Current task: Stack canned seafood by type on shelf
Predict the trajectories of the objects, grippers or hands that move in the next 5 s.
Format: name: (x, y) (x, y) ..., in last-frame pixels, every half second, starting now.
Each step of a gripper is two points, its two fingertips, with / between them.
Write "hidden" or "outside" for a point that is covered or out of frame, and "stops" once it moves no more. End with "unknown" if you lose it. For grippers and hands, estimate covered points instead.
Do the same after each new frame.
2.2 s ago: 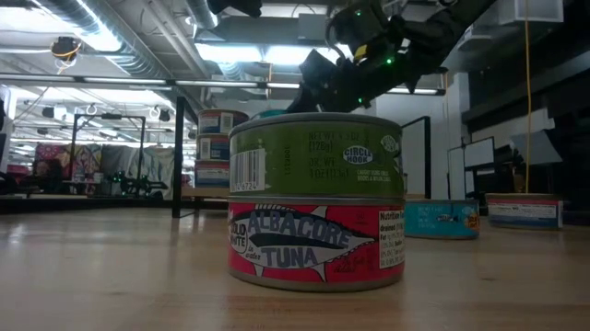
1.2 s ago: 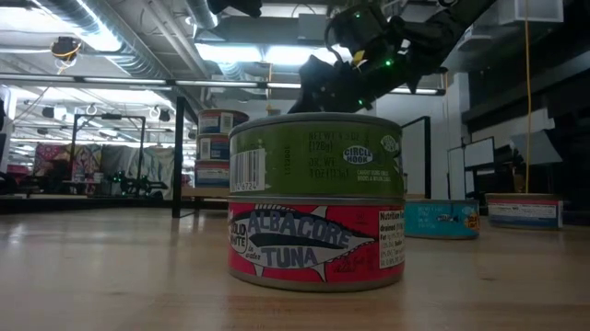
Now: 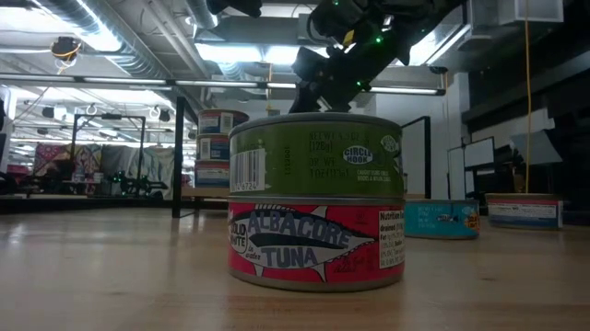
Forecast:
teal seafood can: (441, 219) (441, 219) (441, 219) (441, 219) (441, 219) (441, 219) (441, 219) (427, 218) (417, 218) (412, 213) (413, 206)
robot's left gripper: (260, 16)/(260, 9) (260, 16)/(260, 9) (260, 16)/(260, 9) (288, 29)/(287, 23) (363, 66)/(361, 60) (399, 148)/(393, 154) (404, 200)/(397, 209) (403, 207)/(402, 209) (408, 201)/(408, 201) (411, 197)/(411, 197) (422, 180)/(422, 180)
robot's right gripper: (294, 136)/(285, 120) (303, 140)/(291, 124) (315, 121)/(303, 109) (389, 101)/(374, 103) (474, 102)/(452, 111) (484, 104)/(454, 118) (461, 88)/(435, 105) (467, 91)/(439, 108) (484, 105)/(451, 119) (482, 160)/(445, 144) (468, 199)/(435, 171)

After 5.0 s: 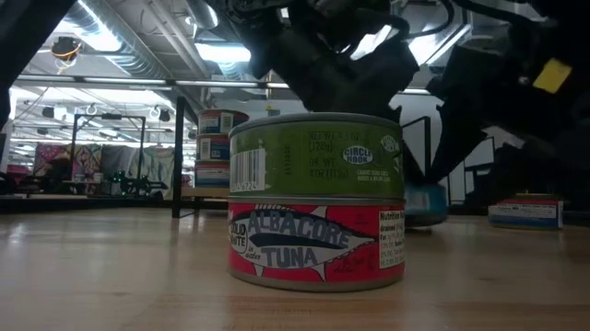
teal seafood can: (413, 206) (420, 200) (427, 196) (430, 194) (417, 181) (355, 121) (289, 97) (281, 109) (279, 111) stops
robot's left gripper: (422, 180)/(422, 180) (427, 168)/(427, 168) (439, 155)/(439, 155) (439, 153)/(440, 152) (401, 125)/(405, 115) (312, 53)/(313, 47) (287, 29)/(287, 27) stops
robot's right gripper: (468, 199)/(435, 171) (462, 196)/(431, 168) (455, 195)/(430, 166) (454, 192)/(440, 177) (453, 188)/(436, 173) (376, 127)/(367, 112) (304, 96)/(300, 84) (298, 112)/(295, 103) (295, 111)/(292, 102) (292, 109)/(288, 100) (292, 110)/(286, 95)

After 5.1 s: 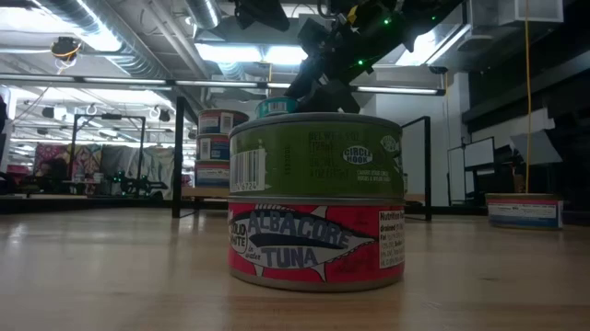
green tuna can: (316, 157) (316, 157) (316, 157) (316, 157) (316, 157) (316, 157) (339, 167) (343, 172) (340, 175) (341, 177) (354, 173)
red albacore tuna can: (316, 244) (316, 244) (316, 244) (316, 244) (316, 244) (316, 244) (338, 235) (341, 227) (339, 221) (339, 215) (350, 214)
robot's left gripper: (288, 29)/(288, 28) (288, 29)/(288, 28) (286, 13)/(286, 11) outside outside (255, 125)/(201, 122) (284, 157)/(258, 160) (309, 169)/(308, 169) (318, 172)/(318, 172) (339, 156)/(339, 156) (356, 147)/(356, 147)
robot's right gripper: (290, 108)/(285, 93) (284, 101)/(277, 87) (301, 74)/(292, 60) (391, 28)/(357, 31) (426, 13)/(381, 24) (426, 14)/(381, 24) (427, 16)/(382, 26) (440, 30)/(393, 38) (455, 65)/(411, 65) (437, 103)/(406, 93) (417, 144)/(393, 127)

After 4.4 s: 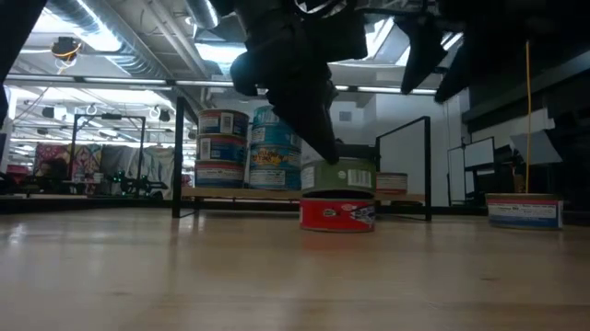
green tuna can: (338, 177) (351, 174) (359, 172) (362, 170) (361, 167) (356, 163) (341, 136) (335, 145) (332, 151) (330, 154) (329, 157)
red albacore tuna can: (337, 215) (348, 215) stops
robot's left gripper: (335, 158)/(335, 158) (351, 150)/(351, 150) (359, 146)/(359, 146) (364, 143)/(364, 143) (369, 138)/(369, 138) (355, 108)/(356, 103) (307, 30)/(306, 18) (298, 15)/(296, 4) stops
robot's right gripper: (442, 86)/(408, 80) (416, 135)/(393, 119) (409, 160)/(387, 138) (392, 175)/(376, 147) (388, 170)/(380, 155) (380, 160)/(371, 145) (361, 130)/(354, 114) (353, 145)/(348, 132) (346, 151)/(341, 140) (342, 153)/(338, 142) (346, 161)/(337, 141)

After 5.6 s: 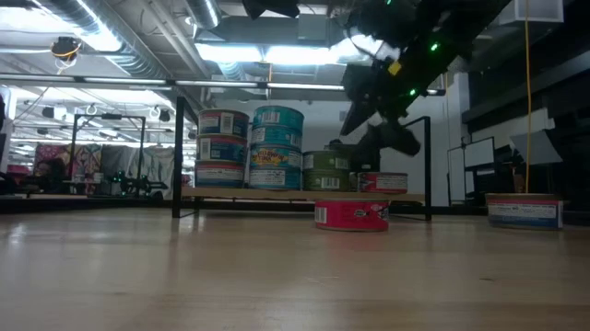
red albacore tuna can: (352, 214) (352, 214) (352, 214) (353, 214) (355, 214) (355, 214) (354, 214) (353, 213) (355, 212) (360, 195) (366, 167)
robot's left gripper: (298, 14)/(296, 3) (335, 20)/(334, 10) (357, 147)/(353, 147) (352, 201)/(347, 206) (358, 198)/(356, 203) (361, 191)/(360, 197) (356, 197)/(355, 203) (348, 206)/(346, 211) (348, 205)/(348, 206) (364, 173)/(364, 173) (370, 142)/(370, 142)
robot's right gripper: (352, 148)/(343, 128) (390, 126)/(373, 103) (459, 131)/(418, 125) (459, 131)/(418, 126) (459, 131)/(418, 126) (458, 131)/(418, 126) (459, 132)/(419, 126) (458, 131)/(418, 126) (454, 146)/(420, 132) (430, 156)/(405, 137) (413, 145)/(390, 123)

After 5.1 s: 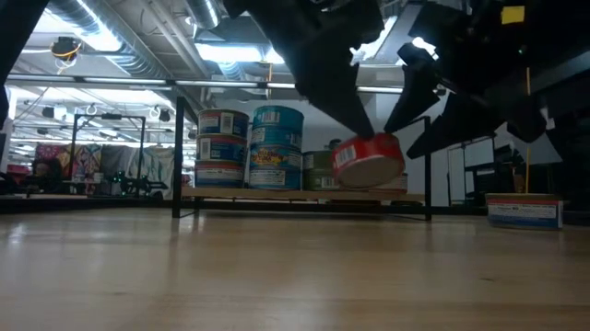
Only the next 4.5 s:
red albacore tuna can: (368, 161) (371, 138) (372, 130) (376, 129) (383, 139) (385, 151) (382, 151) stops
robot's left gripper: (371, 134)/(371, 134) (373, 100)/(373, 100) (374, 97)/(374, 96) (345, 70)/(345, 60) (329, 36)/(329, 24) stops
robot's right gripper: (412, 144)/(389, 122) (403, 137)/(383, 113) (393, 127)/(384, 115) (395, 120)/(386, 106) (398, 134)/(390, 122) (399, 149)/(392, 139) (392, 145)/(386, 135) (392, 151)/(387, 142) (390, 153)/(385, 144) (390, 159)/(382, 146)

